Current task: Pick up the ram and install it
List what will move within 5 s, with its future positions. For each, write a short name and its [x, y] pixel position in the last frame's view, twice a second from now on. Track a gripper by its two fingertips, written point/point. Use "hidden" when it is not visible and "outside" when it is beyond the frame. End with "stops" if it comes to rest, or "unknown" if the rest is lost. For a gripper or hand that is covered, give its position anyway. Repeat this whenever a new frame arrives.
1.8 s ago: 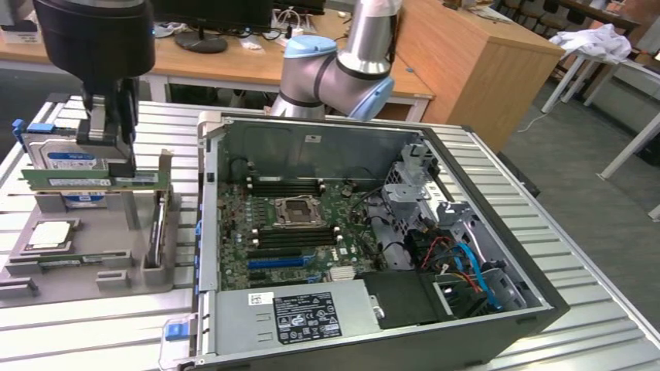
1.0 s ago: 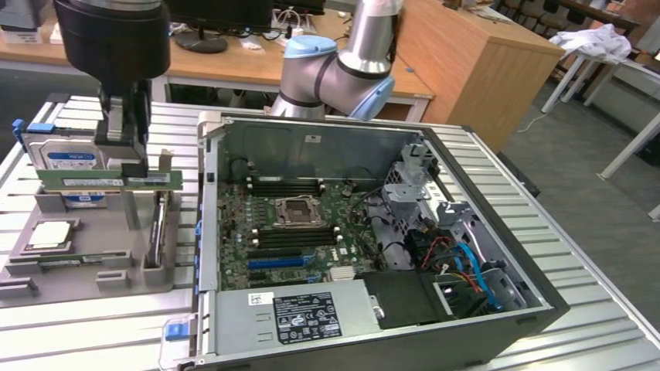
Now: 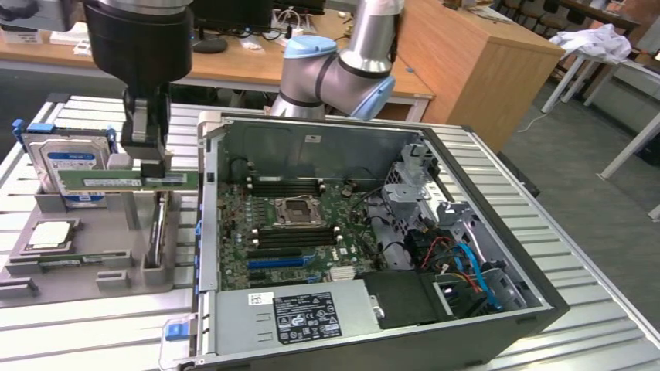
green RAM stick: [129, 181] [137, 181] [146, 181] [156, 181] [163, 181] [172, 181] [184, 181] [193, 181] [203, 181] [213, 181] [223, 181]
black robot gripper: [153, 177]/[155, 173] [159, 177]/[161, 173] [168, 177]/[169, 173] [179, 178]/[180, 174] [186, 178]/[187, 174] [196, 178]/[197, 174] [207, 178]/[208, 174] [216, 178]/[217, 174] [226, 178]/[227, 174] [236, 178]/[237, 174] [246, 179]/[247, 174]

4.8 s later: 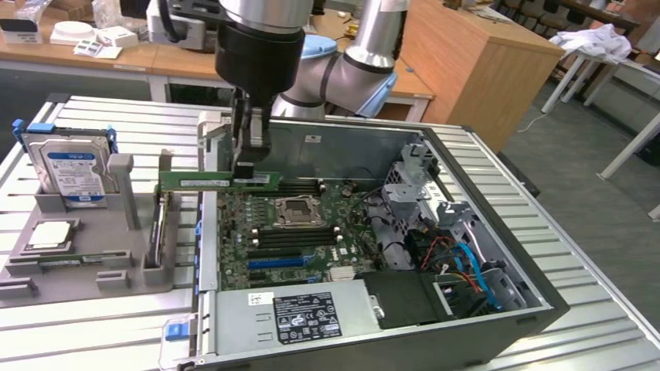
green RAM stick: [220, 181] [228, 181] [236, 181] [244, 181] [252, 182] [260, 182] [267, 182] [275, 182] [284, 182] [292, 182] [298, 182]
black robot gripper: [242, 178]/[243, 174] [251, 179]/[252, 175] [259, 179]/[260, 175] [267, 179]/[268, 175] [274, 179]/[275, 175] [282, 179]/[283, 175] [290, 179]/[290, 175] [298, 179]/[298, 175] [306, 179]/[306, 175] [315, 179]/[315, 175] [321, 179]/[321, 175]

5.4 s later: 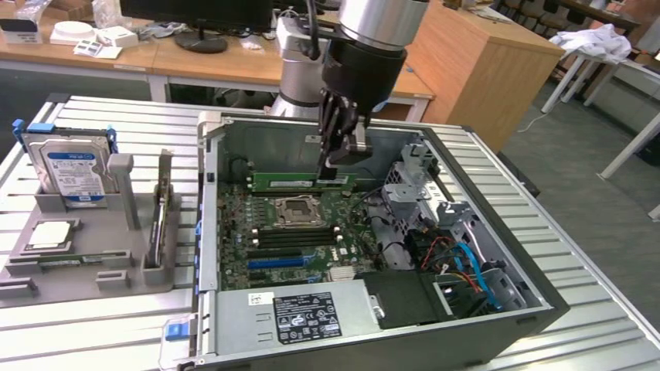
green RAM stick: [304, 182] [311, 182] [315, 182] [317, 182] [318, 182] [318, 182] [318, 182] [317, 180] [317, 178] stops

